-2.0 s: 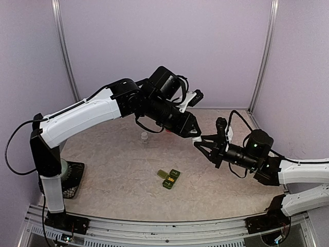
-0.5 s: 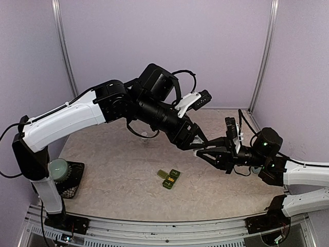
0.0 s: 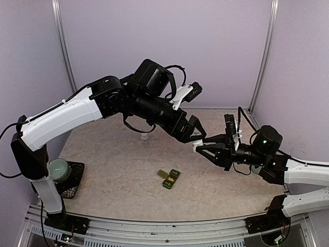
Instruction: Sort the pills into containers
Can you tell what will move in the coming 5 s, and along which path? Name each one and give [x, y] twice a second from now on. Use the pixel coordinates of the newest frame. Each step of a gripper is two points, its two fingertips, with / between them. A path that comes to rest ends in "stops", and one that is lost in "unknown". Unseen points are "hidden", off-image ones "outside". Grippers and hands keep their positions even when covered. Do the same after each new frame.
white pill bottle: [197, 145] [198, 144] [199, 142] [201, 139] [202, 138] [202, 138] [201, 139] [200, 142] stops
white bottle cap: [196, 135] [197, 136] [197, 134] [200, 131] [201, 129] [201, 129] [200, 130] [199, 134] stops
robot's left gripper: [187, 125]/[205, 136] [186, 124]/[204, 135] [186, 125]/[204, 136] [184, 125]/[202, 136] [183, 126]/[200, 137] [178, 125]/[195, 136] [179, 119]/[197, 130] [184, 119]/[201, 128] [184, 120]/[201, 130] [184, 118]/[201, 128] [186, 124]/[201, 133]
robot's right gripper: [197, 148]/[197, 144] [197, 148]/[198, 143] [198, 145]/[199, 141] [200, 143]/[201, 139] [201, 142]/[202, 138] [203, 142]/[203, 138] [201, 144]/[202, 139] stops

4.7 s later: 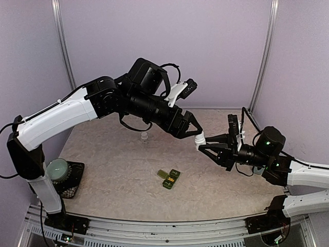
robot's left gripper: [186, 123]/[201, 132] [183, 120]/[199, 129] [182, 121]/[198, 129] [169, 105]/[188, 113] [187, 116]/[203, 123] [189, 128]/[202, 135] [191, 131]/[203, 137] [193, 133]/[203, 139] [196, 135]/[204, 140] stops

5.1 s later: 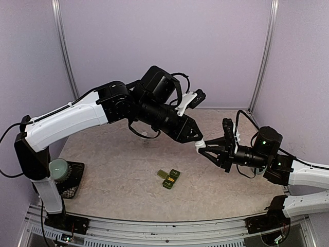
white pill bottle: [200, 145] [201, 146] [202, 144] [202, 144] [202, 143] [202, 142] [202, 142] [202, 142] [202, 142] [204, 144] [209, 147]
white bottle cap: [198, 137] [198, 138] [199, 137] [199, 137] [200, 136] [199, 134] [198, 134] [198, 134] [198, 134] [201, 136] [206, 138]
robot's left gripper: [197, 136]/[201, 138] [198, 137]/[202, 139] [197, 134]/[204, 139] [195, 133]/[203, 138] [196, 131]/[205, 137] [196, 131]/[205, 137] [196, 132]/[205, 138] [197, 132]/[205, 137] [198, 133]/[204, 136] [202, 134]/[206, 138] [206, 138]/[208, 144]
robot's right gripper: [200, 149]/[201, 145] [201, 150]/[202, 146] [202, 148]/[203, 144] [201, 148]/[203, 144] [201, 148]/[202, 144] [201, 146]/[203, 141] [201, 145]/[202, 141] [201, 145]/[202, 141] [201, 145]/[202, 141] [203, 147]/[204, 143] [209, 153]/[208, 148]

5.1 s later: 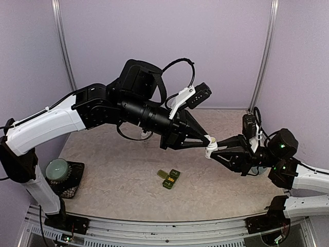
white pill bottle: [211, 148] [210, 147] [208, 147] [208, 147] [210, 143] [212, 137] [211, 140] [212, 144] [214, 157] [212, 166] [210, 154]
white bottle cap: [207, 139] [206, 139] [207, 137] [209, 136] [209, 134] [210, 128] [208, 133] [209, 137] [212, 149] [207, 157] [205, 146]
robot's left gripper: [207, 138]/[208, 144] [203, 137]/[205, 143] [207, 133]/[210, 139] [208, 133]/[211, 138] [206, 135]/[209, 139] [209, 128]/[214, 130] [207, 134]/[212, 135] [209, 138]/[213, 140] [212, 150]/[213, 154] [212, 161]/[211, 172] [210, 152]/[214, 170]
robot's right gripper: [212, 152]/[210, 148] [209, 151]/[208, 147] [208, 151]/[207, 146] [210, 150]/[209, 146] [208, 149]/[207, 145] [212, 139]/[213, 135] [211, 142]/[213, 138] [212, 147]/[214, 143] [214, 160]/[214, 156] [211, 167]/[209, 164] [210, 159]/[209, 155]

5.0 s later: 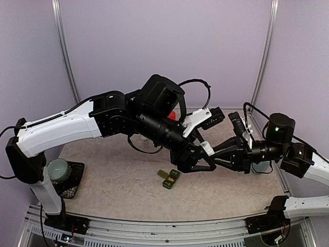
white pill bottle: [210, 153] [207, 151] [208, 152] [208, 152] [208, 152] [208, 153] [209, 165] [210, 168] [211, 171] [211, 170] [207, 157]
white bottle cap: [205, 145] [204, 145] [204, 145] [204, 146] [204, 146] [204, 147] [205, 159] [206, 161] [206, 164] [206, 162] [202, 151]
robot's left gripper: [208, 151]/[214, 169] [188, 137]/[202, 143] [191, 143]/[204, 145] [196, 146]/[206, 147] [201, 147]/[209, 147] [203, 148]/[207, 148] [205, 161]/[209, 164] [210, 171]/[211, 177] [218, 173]/[216, 189] [203, 159]/[207, 178] [183, 138]/[197, 142]
robot's right gripper: [209, 157]/[209, 153] [208, 154]/[209, 150] [208, 155]/[210, 151] [209, 155]/[210, 151] [208, 155]/[210, 151] [208, 156]/[209, 152] [210, 169]/[210, 165] [216, 180]/[214, 177] [220, 180]/[216, 178] [212, 170]/[210, 167] [207, 157]/[208, 153]

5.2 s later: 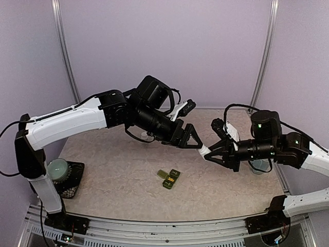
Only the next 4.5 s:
white pill bottle: [205, 152] [203, 154] [205, 151] [206, 151] [207, 151] [209, 162] [211, 176] [213, 190] [211, 164] [210, 145]
white bottle cap: [200, 147] [197, 150] [198, 148] [200, 148] [201, 147] [204, 157] [206, 170] [209, 181] [208, 154] [207, 137]
robot's left gripper: [187, 144]/[201, 146] [190, 146]/[204, 144] [194, 146]/[205, 143] [197, 147]/[206, 145] [199, 148]/[204, 147] [202, 153]/[206, 153] [205, 170]/[207, 174] [210, 183]/[208, 192] [197, 155]/[199, 193] [202, 145]/[213, 181]
robot's right gripper: [206, 156]/[207, 152] [203, 157]/[205, 152] [205, 155]/[207, 151] [206, 154]/[208, 150] [206, 154]/[209, 149] [208, 160]/[210, 155] [210, 179]/[210, 175] [216, 192]/[212, 190] [213, 168]/[211, 165] [209, 151]/[208, 149]

